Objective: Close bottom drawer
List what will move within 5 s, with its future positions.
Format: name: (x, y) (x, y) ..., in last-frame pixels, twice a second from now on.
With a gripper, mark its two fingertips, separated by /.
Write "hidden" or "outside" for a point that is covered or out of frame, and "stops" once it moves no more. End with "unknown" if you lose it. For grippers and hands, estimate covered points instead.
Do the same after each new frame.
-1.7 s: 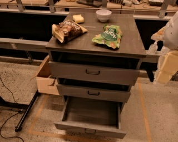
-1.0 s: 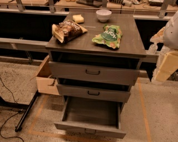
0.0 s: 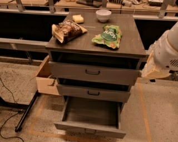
robot gripper with yellow fingers: (142, 76)/(144, 71) (138, 90)/(139, 85) (132, 99)/(133, 94) (128, 103)/(129, 99) (125, 107)/(126, 102) (121, 113)/(122, 109) (114, 118)/(115, 115) (109, 122)/(110, 118) (108, 122)/(109, 119) (103, 123)/(103, 120) (96, 123)/(97, 120)

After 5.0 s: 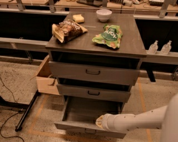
robot gripper with yellow fingers: (96, 123)/(97, 120) (93, 128)/(94, 125) (90, 130)/(91, 127) (87, 131)/(88, 128) (83, 130)/(83, 127) (80, 129)/(81, 126) (80, 130)/(81, 127) (80, 132)/(81, 129) (79, 132)/(80, 130) (78, 130)/(79, 127) (78, 127)/(79, 125)

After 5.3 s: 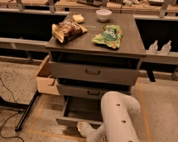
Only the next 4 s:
gray wooden drawer with black handle: (91, 114) (91, 111) (92, 108) (92, 105) (92, 103) stops
robot gripper with yellow fingers: (77, 125)/(79, 123) (77, 121)/(79, 119) (77, 116)/(78, 114) (77, 112)/(78, 109) (77, 108)/(78, 106) (76, 106)/(78, 104) (76, 105)/(77, 103) (79, 109)/(81, 107) (84, 114)/(85, 111)

